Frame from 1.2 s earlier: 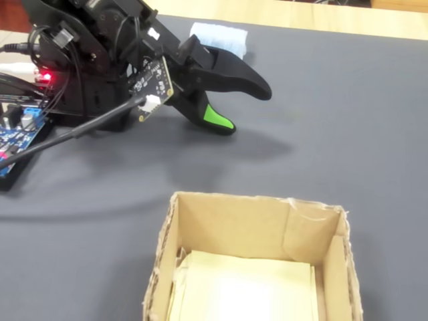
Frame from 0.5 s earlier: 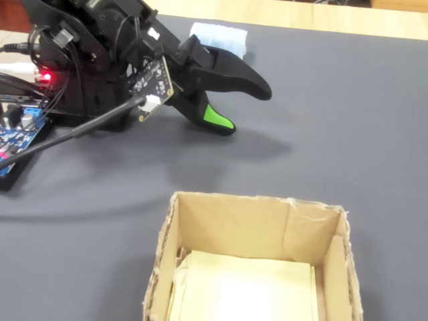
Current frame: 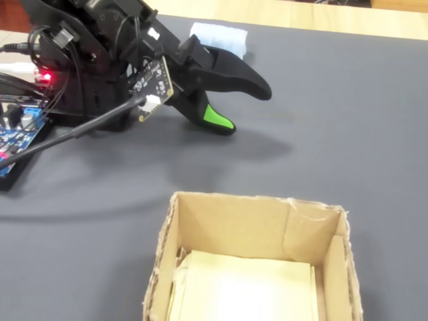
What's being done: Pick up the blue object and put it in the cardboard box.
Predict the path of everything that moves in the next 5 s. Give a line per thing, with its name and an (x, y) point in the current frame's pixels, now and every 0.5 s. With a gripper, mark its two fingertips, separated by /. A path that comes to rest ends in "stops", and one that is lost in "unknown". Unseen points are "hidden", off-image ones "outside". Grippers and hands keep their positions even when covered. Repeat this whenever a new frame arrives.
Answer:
light blue cloth roll: (218, 41) (218, 41) (218, 41) (218, 41) (218, 41) (218, 41) (218, 41) (218, 40) (218, 41) (219, 42) (246, 28)
black gripper with green pad: (233, 130)/(269, 97) (233, 129)/(269, 96) (233, 129)/(269, 96) (231, 125)/(268, 92) (225, 116)/(267, 84) (239, 58)/(251, 67) (246, 13)/(231, 52) (232, 22)/(221, 52) (226, 28)/(212, 54) (223, 31)/(209, 57) (242, 30)/(242, 32)

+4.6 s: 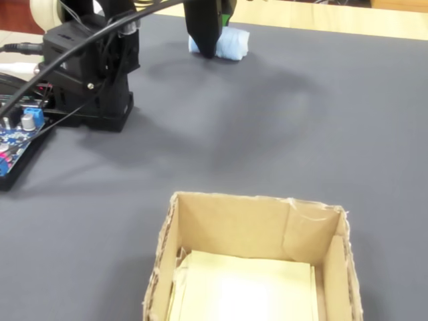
light blue cloth roll: (219, 42) (253, 24) (282, 17) (285, 48) (283, 79) (268, 127) (248, 232) (267, 305) (273, 320) stops
black gripper with green pad: (223, 31)/(209, 58) (247, 30)/(250, 26) (271, 35)/(289, 0) (275, 66)/(302, 36) (275, 95)/(306, 72) (261, 138)/(287, 128) (253, 221)/(267, 236) (295, 200)/(330, 183) (312, 109)/(351, 60) (267, 116)/(303, 72) (240, 126)/(274, 88)

